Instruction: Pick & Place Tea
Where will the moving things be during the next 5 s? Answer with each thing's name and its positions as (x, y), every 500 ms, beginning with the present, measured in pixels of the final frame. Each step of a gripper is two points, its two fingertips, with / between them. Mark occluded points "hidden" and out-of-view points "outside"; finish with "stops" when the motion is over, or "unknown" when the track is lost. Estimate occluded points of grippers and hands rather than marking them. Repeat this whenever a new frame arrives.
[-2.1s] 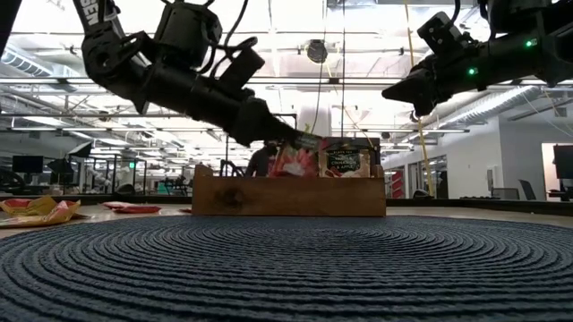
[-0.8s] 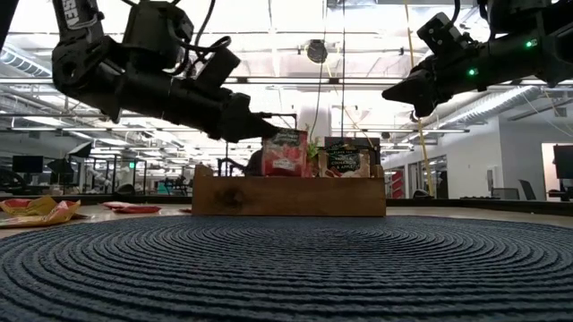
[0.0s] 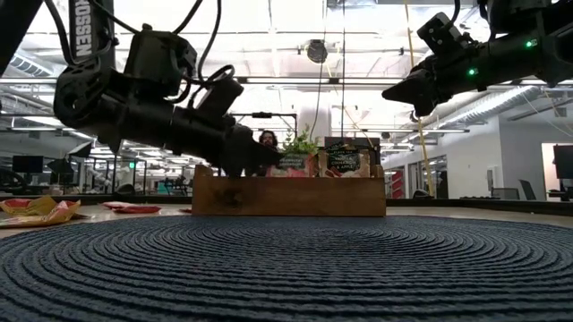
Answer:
red strawberry tea packet: (289, 178) (290, 167) (290, 174) (290, 180) (290, 182) (290, 182) (289, 183) (286, 183) (281, 182) (278, 182) (277, 182)
wooden tea box: (289, 193) (289, 193) (289, 193) (289, 193) (289, 193) (289, 193) (288, 193) (283, 193) (277, 193) stops
tan cinnamon apple tea packet: (344, 176) (344, 176) (344, 176) (344, 176) (344, 176) (344, 176) (343, 176) (338, 177) (330, 177) stops
round blue woven placemat: (313, 234) (313, 234) (313, 234) (313, 234) (313, 234) (313, 234) (312, 234) (307, 233) (301, 230) (297, 230) (296, 233)
robot's left gripper: (284, 157)/(284, 157) (284, 146)/(285, 146) (277, 146)/(283, 147) (275, 113)/(284, 117) (295, 130)/(295, 130) (291, 184)/(291, 184) (282, 195)/(282, 195) (280, 205)/(280, 205) (275, 199)/(275, 199) (275, 192)/(275, 192) (273, 191)/(273, 191)
robot's right gripper: (382, 94)/(382, 94) (382, 94)/(382, 94) (382, 94)/(382, 94) (383, 98)/(383, 98) (393, 110)/(393, 110) stops

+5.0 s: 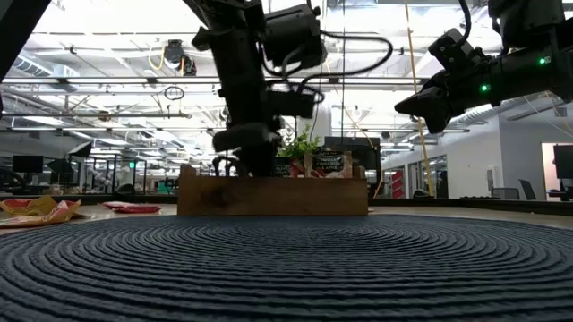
red strawberry tea packet: (277, 182) (278, 182) (278, 182) (267, 181) (257, 181) (247, 181) stops
red strawberry tea packet: hidden hidden hidden hidden hidden (353, 206) (398, 112) (443, 19) hidden hidden (471, 20)
wooden tea box: (273, 193) (276, 193) (276, 193) (265, 193) (254, 193) (243, 192) stops
tan cinnamon apple tea packet: (329, 176) (336, 175) (336, 175) (326, 175) (315, 175) (305, 174) stops
round blue woven placemat: (296, 233) (296, 235) (296, 235) (292, 235) (287, 235) (282, 235) stops
robot's left gripper: (273, 191)/(273, 191) (283, 185)/(283, 185) (301, 123)/(301, 123) (289, 112)/(290, 111) (281, 124)/(282, 124) (279, 126)/(281, 125) (307, 90)/(307, 87) (354, 41)/(354, 18) outside outside (420, 7)/outside
robot's right gripper: (395, 107)/(395, 107) (395, 107)/(395, 107) (382, 124)/(384, 122) (356, 188)/(363, 184) (364, 240)/(369, 232) (373, 225)/(373, 225) (376, 45)/(375, 46) outside outside outside outside

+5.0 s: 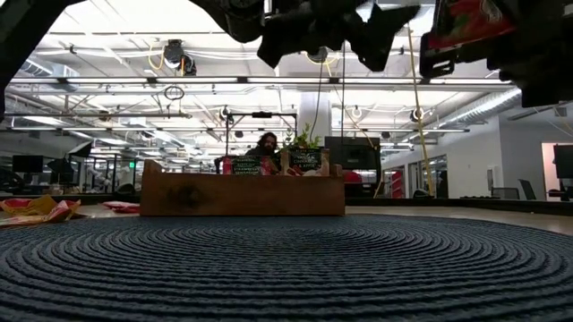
red strawberry tea packet: (471, 20) (453, 37) (436, 54) (421, 62) (349, 91) (274, 110) (241, 142) (244, 157) (249, 159) (245, 173) (245, 177)
robot's left gripper: (420, 7)/outside (413, 78)/(405, 63) (411, 82)/(404, 72) (406, 80)/(405, 80) (342, 86)/(342, 86) (247, 117)/(247, 117) (218, 135)/(218, 135) (221, 153)/(221, 153) (227, 154)/(227, 154) (223, 166)/(223, 166) (222, 163)/(224, 165)
robot's right gripper: outside (421, 53)/(418, 54) (419, 48)/(417, 50) (419, 49)/(417, 50) (393, 77)/(387, 82) (371, 92)/(370, 95) stops

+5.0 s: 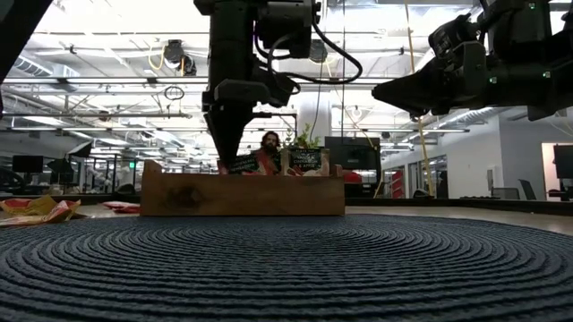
tan cinnamon apple tea packet: (305, 174) (305, 174) (305, 174) (310, 175) (308, 175) (297, 175) stops
robot's left gripper: (222, 163)/(224, 165) (241, 133)/(244, 135) (233, 169)/(233, 169) (240, 192)/(240, 192) (238, 212)/(238, 212) (232, 206)/(232, 207) (222, 183)/(222, 183) (197, 130)/(197, 130) (188, 139)/(194, 141) (203, 172)/(211, 177) (197, 210)/(198, 212)
robot's right gripper: (371, 91)/(369, 93) (371, 92)/(369, 95) (372, 99)/(370, 101) (372, 99)/(370, 101) (372, 99)/(370, 101) (372, 99)/(370, 101) (372, 99)/(370, 101) (372, 102)/(370, 104) (370, 109)/(369, 110) stops

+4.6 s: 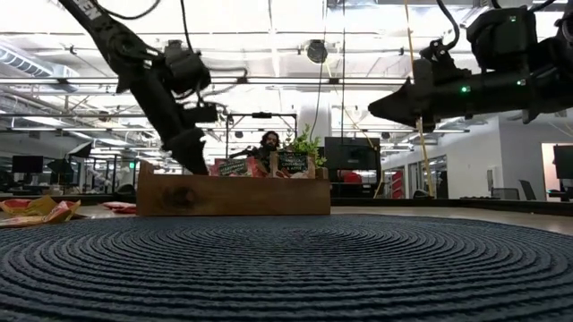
red strawberry tea packet: hidden hidden hidden hidden hidden hidden hidden hidden hidden (248, 132) (280, 107)
robot's left gripper: (205, 179)/(210, 182) (198, 210)/(197, 212) (211, 229)/(216, 233) (196, 211)/(196, 211) (188, 171)/(188, 171) (164, 196)/(181, 199) (160, 219)/(177, 223) (173, 216)/(175, 216) (187, 183)/(187, 183) (235, 129)/(235, 129) (268, 107)/(268, 107)
robot's right gripper: (367, 108)/(369, 111) (368, 112)/(370, 114) (369, 123)/(371, 125) (369, 128)/(372, 130) (369, 130)/(371, 132) (369, 133)/(371, 135) (369, 135)/(371, 137) (369, 136)/(371, 137) (369, 136)/(371, 137) (364, 111)/(366, 114) (349, 98)/(350, 102)

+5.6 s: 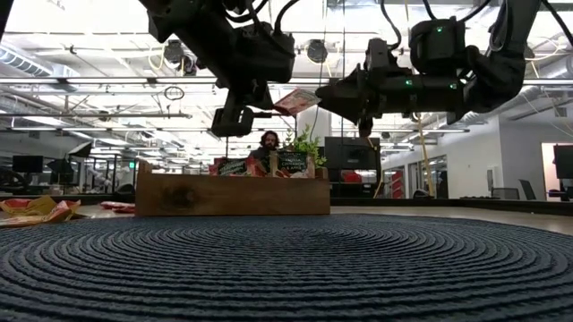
red strawberry tea packet: (296, 102) (298, 103) (298, 102) (306, 105) (305, 103) (302, 99) (281, 106) (239, 128) (233, 147) (243, 161) (240, 179)
robot's left gripper: (273, 107)/(273, 107) (277, 108)/(277, 108) (274, 103)/(274, 104) (293, 63)/(296, 57) (301, 86)/(305, 61) (314, 80)/(316, 67) (285, 75)/(285, 75) (240, 111)/(240, 111) (237, 135)/(237, 135) (247, 147)/(247, 147) (244, 167)/(244, 167)
robot's right gripper: (314, 94)/(315, 101) (308, 96)/(310, 103) (310, 104)/(310, 104) (316, 95)/(316, 95) (311, 83)/(311, 83) (311, 83)/(311, 83) (316, 98)/(316, 98) (312, 88)/(312, 88) (309, 81)/(309, 81) stops

